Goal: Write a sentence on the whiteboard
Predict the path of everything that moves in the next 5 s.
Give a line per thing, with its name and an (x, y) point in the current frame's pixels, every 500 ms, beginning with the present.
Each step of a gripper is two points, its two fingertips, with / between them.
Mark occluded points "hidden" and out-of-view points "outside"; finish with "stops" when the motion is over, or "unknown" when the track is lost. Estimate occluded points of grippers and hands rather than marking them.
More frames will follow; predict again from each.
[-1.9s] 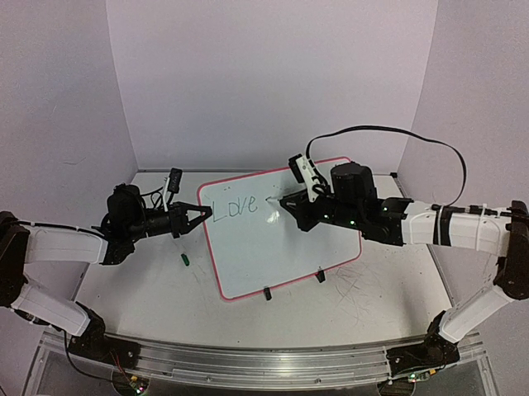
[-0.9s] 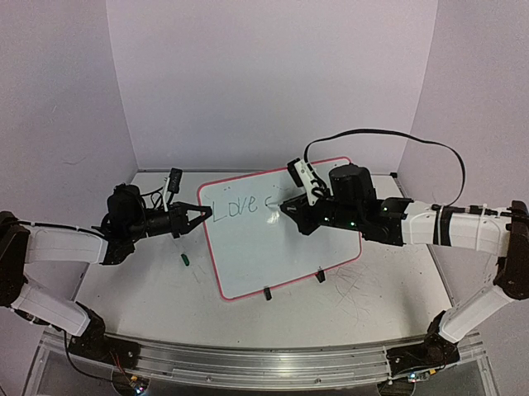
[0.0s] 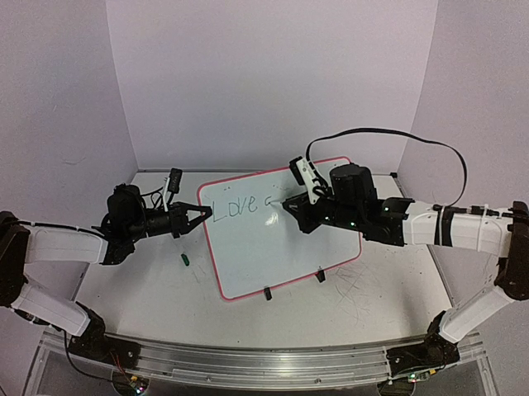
whiteboard marker: (283, 205) (284, 201) (286, 198) (287, 200) (288, 204) (290, 200) (291, 193) (291, 191) (293, 198) (295, 203) (298, 195)
robot's right gripper: (286, 204)/(288, 203) (287, 200)/(289, 199) (288, 197)/(289, 196) (288, 200)/(290, 199) (290, 204)/(292, 203) (295, 199)/(297, 198) (292, 191)/(294, 191) (293, 190)/(294, 189) (293, 195)/(295, 194) (296, 204)/(298, 203) (300, 195)/(302, 194)

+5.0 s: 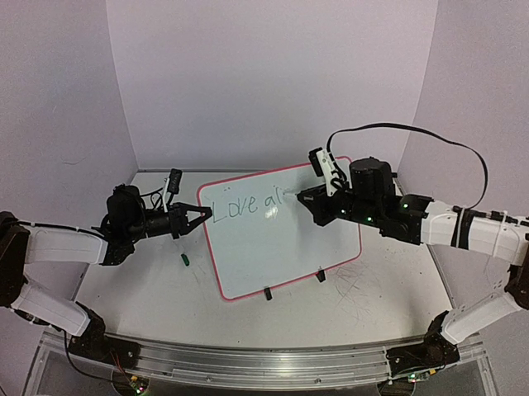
whiteboard marker: (298, 196) (295, 191) (295, 190) (294, 190) (297, 199) (304, 195) (310, 189) (308, 191) (310, 191) (309, 194) (313, 192)
robot's right gripper: (300, 196)/(302, 195) (296, 191)/(298, 190) (297, 188)/(299, 187) (296, 188)/(298, 188) (299, 199)/(301, 198) (302, 202)/(304, 201) (311, 190)/(313, 189) (310, 190)/(312, 189) (312, 191)/(314, 190) (311, 194)/(313, 192) (315, 191)/(317, 190)

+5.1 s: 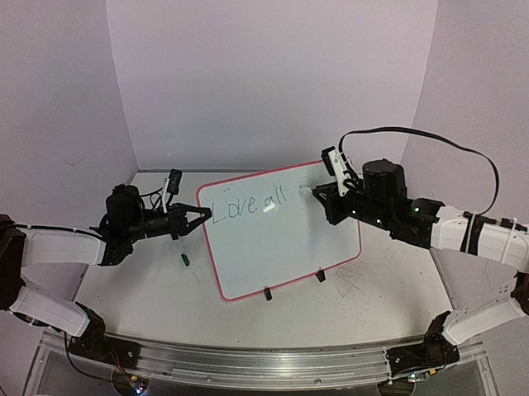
robot's right gripper: (316, 191)/(318, 190) (311, 193)/(313, 192) (314, 193)/(315, 192) (314, 193)/(315, 192) (310, 196)/(311, 195) (309, 202)/(311, 201) (313, 197)/(314, 196) (313, 191)/(315, 190) (315, 202)/(317, 201) (318, 194)/(320, 193) (317, 195)/(319, 194)

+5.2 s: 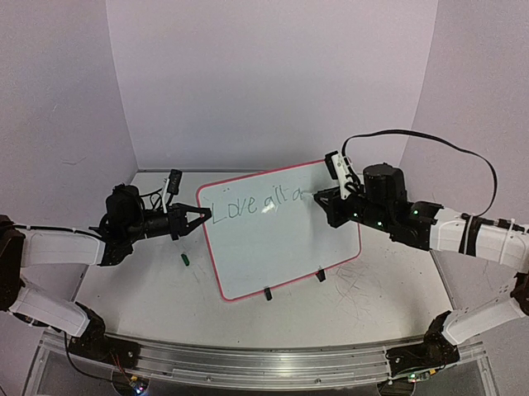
whiteboard marker: (315, 196) (315, 196) (315, 195) (314, 192) (315, 194) (317, 199) (317, 195) (318, 188) (322, 187) (322, 191) (322, 192)
robot's right gripper: (316, 196)/(318, 195) (317, 196)/(319, 195) (317, 194)/(319, 193) (316, 191)/(318, 190) (316, 192)/(318, 191) (320, 201)/(321, 200) (318, 196)/(320, 196) (320, 188)/(322, 188) (324, 185)/(325, 184) (323, 190)/(325, 190) (324, 191)/(326, 190)

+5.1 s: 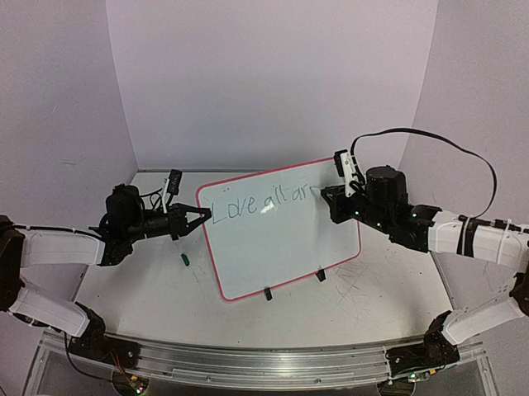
whiteboard marker: (322, 192) (320, 193) (318, 196) (322, 197) (321, 193) (319, 193) (330, 186) (333, 185) (330, 189) (327, 191) (326, 190)
robot's right gripper: (324, 192)/(326, 191) (322, 193)/(324, 193) (320, 196)/(322, 196) (325, 198)/(327, 197) (324, 193)/(326, 192) (321, 193)/(323, 192) (345, 172)/(347, 172) (329, 192)/(331, 192) stops

